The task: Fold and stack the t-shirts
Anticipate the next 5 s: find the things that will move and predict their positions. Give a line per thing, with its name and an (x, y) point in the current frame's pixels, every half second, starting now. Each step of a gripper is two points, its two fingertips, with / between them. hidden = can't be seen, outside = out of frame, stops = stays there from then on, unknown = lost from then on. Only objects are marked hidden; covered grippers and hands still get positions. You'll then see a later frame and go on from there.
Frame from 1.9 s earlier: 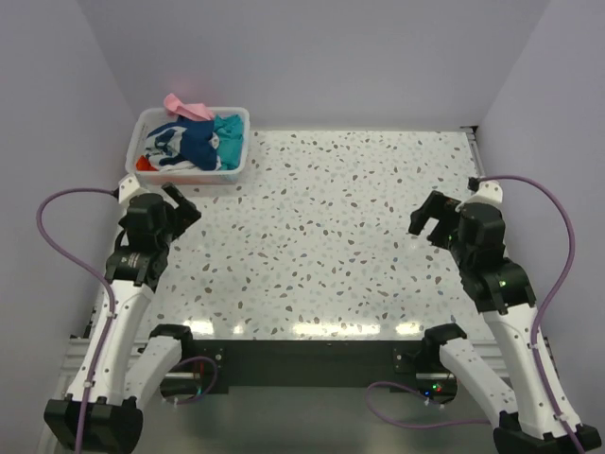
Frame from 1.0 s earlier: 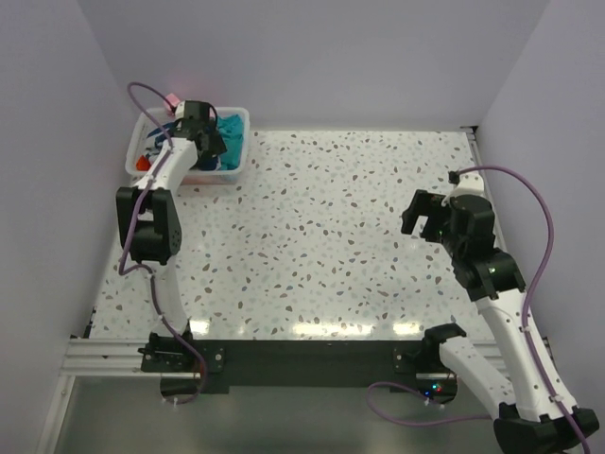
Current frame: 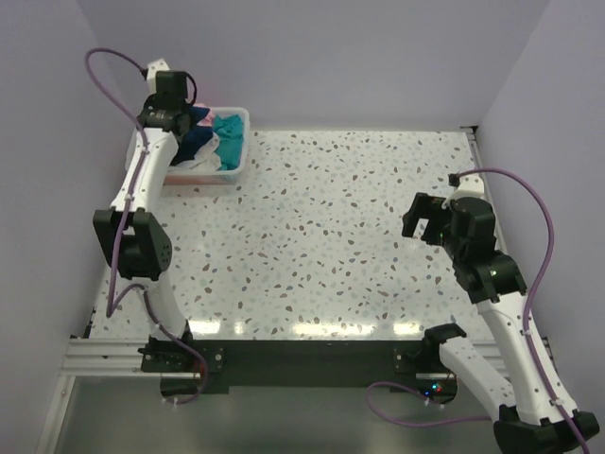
navy t-shirt with cartoon print: (183, 134) (190, 113) (245, 167) (308, 228) (316, 227) (316, 227) (316, 226) (319, 201) (334, 203) (301, 268) (299, 272)
robot's left gripper: (179, 123)/(181, 122) (152, 35)/(154, 34) (235, 76)/(236, 77) (326, 173)/(351, 174) (244, 242)/(275, 234) (244, 269)/(273, 262) (272, 260)/(279, 258) (264, 211)/(264, 211) (244, 176)/(244, 176) (238, 186)/(259, 179) (213, 233)/(244, 220)
robot's right gripper: (407, 216)/(441, 221) (405, 218)/(440, 222) (408, 217)/(443, 221) (408, 218)/(442, 222) (390, 215)/(422, 219) (348, 185)/(377, 185) (342, 187)/(362, 186) (374, 171)/(376, 171) (435, 174)/(440, 174) (407, 206)/(424, 209) (381, 240)/(414, 243)

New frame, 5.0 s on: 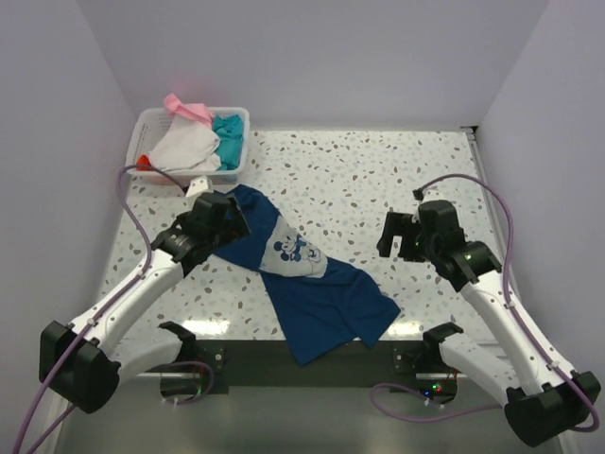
navy t-shirt with cartoon print: (299, 271) (299, 271) (299, 271) (299, 271) (296, 257) (288, 216) (302, 213) (318, 227) (323, 248) stops
robot's left gripper: (213, 237)/(243, 224) (197, 266)/(225, 249) (205, 249)/(217, 241) (213, 243)/(213, 243) (213, 208)/(213, 208) (207, 147)/(208, 146) (188, 129)/(188, 128) (195, 125)/(195, 125) (225, 199)/(251, 183) (249, 234)/(278, 225) (266, 235)/(294, 227)
robot's right gripper: (380, 244)/(412, 247) (369, 299)/(401, 302) (369, 316)/(401, 320) (364, 316)/(386, 315) (379, 273)/(379, 273) (405, 214)/(406, 214) (449, 189)/(450, 189) (477, 208)/(478, 208) (414, 206)/(447, 211) (397, 235)/(429, 243) (387, 244)/(416, 253)

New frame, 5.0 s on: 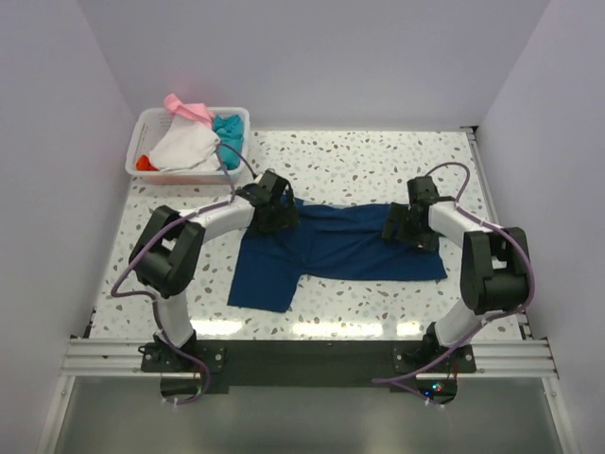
navy t-shirt with cartoon print: (321, 245) (325, 226) (326, 218) (326, 218) (327, 218) (328, 218) (328, 218) (328, 219) (330, 210) (326, 203) (317, 214)
robot's left gripper: (267, 232)/(295, 224) (274, 203)/(301, 195) (231, 251)/(260, 240) (227, 277)/(253, 268) (248, 262)/(249, 262) (241, 256)/(241, 256) (239, 261)/(239, 261) (239, 259)/(239, 259) (239, 217)/(239, 217) (173, 117)/(173, 117) (144, 88)/(144, 88)
robot's right gripper: (387, 242)/(415, 251) (393, 205)/(420, 215) (412, 212)/(442, 226) (410, 224)/(440, 237) (414, 229)/(444, 243) (436, 244)/(459, 260) (434, 239)/(449, 251) (434, 244)/(439, 247) (445, 223)/(445, 223) (513, 158)/(513, 158) (523, 160)/(523, 160)

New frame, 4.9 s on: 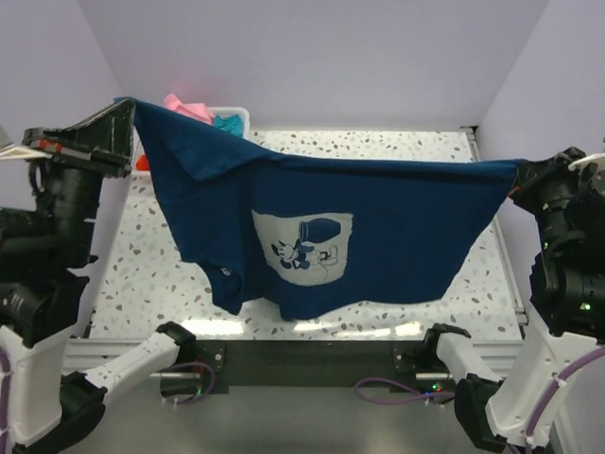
navy t-shirt with cartoon print: (312, 220) (351, 173) (340, 126) (342, 195) (342, 210) (344, 210) (346, 205) stops
robot's left gripper: (131, 95)/(131, 95) (238, 32)/(238, 32) (220, 98)/(220, 98) (238, 243)/(238, 243) (244, 258)/(244, 258) (261, 217)/(261, 217) (276, 181)/(276, 181) (269, 174)/(296, 166) (261, 207)/(289, 198) (258, 224)/(285, 215) (253, 227)/(281, 218)
robot's right gripper: (527, 163)/(527, 163) (512, 87)/(512, 87) (512, 118)/(512, 118) (454, 239)/(454, 239) (455, 260)/(456, 261) (453, 256)/(454, 257) (453, 237)/(454, 238) (447, 213)/(472, 232) (424, 224)/(449, 243) (401, 222)/(425, 238) (411, 207)/(435, 224)

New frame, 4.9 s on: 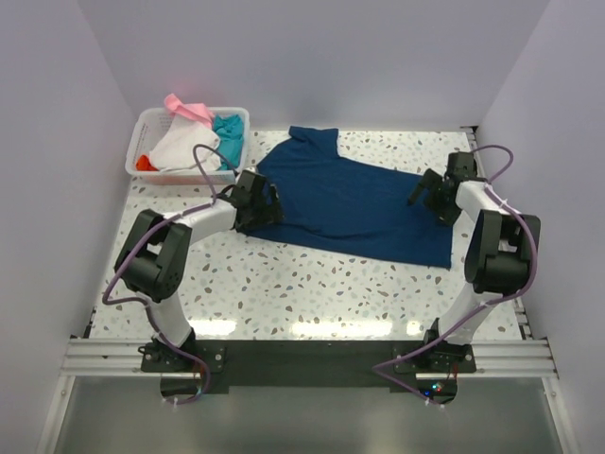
navy t-shirt with cartoon print: (344, 203) (340, 205) (333, 220) stops
robot's left gripper: (254, 226)/(281, 217) (248, 235)/(275, 226) (233, 265)/(260, 252) (230, 264)/(256, 249) (255, 250)/(270, 242) (263, 245)/(269, 242) (269, 233)/(269, 233) (286, 218)/(286, 218) (301, 210)/(301, 210) (302, 209)/(316, 206) (287, 193)/(315, 190)
robot's right gripper: (410, 204)/(434, 221) (409, 231)/(434, 247) (410, 255)/(436, 272) (416, 245)/(444, 261) (416, 247)/(444, 263) (414, 247)/(442, 263) (414, 248)/(441, 264) (412, 248)/(439, 264) (411, 250)/(438, 266) (411, 250)/(438, 266) (385, 252)/(413, 260)

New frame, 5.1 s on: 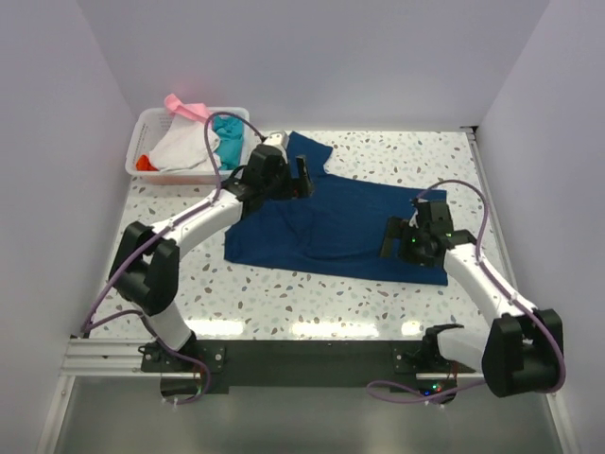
navy t-shirt with cartoon print: (333, 221) (330, 226) (318, 245) (311, 254) (311, 254) (311, 254) (311, 254) (311, 255) (314, 256) stops
robot's left gripper: (284, 190)/(312, 187) (263, 231)/(290, 224) (247, 265)/(273, 254) (239, 250)/(268, 238) (273, 163)/(302, 155) (268, 176)/(293, 170) (273, 176)/(280, 174) (277, 179)/(277, 179) (271, 183)/(271, 183) (269, 195)/(269, 195) (263, 198)/(263, 198)
robot's right gripper: (379, 254)/(408, 260) (366, 260)/(395, 265) (373, 281)/(402, 289) (377, 258)/(406, 269) (383, 242)/(412, 254) (384, 243)/(413, 254) (383, 245)/(412, 256) (396, 199)/(425, 210) (402, 197)/(426, 202) (406, 204)/(421, 207) (415, 209)/(415, 209)

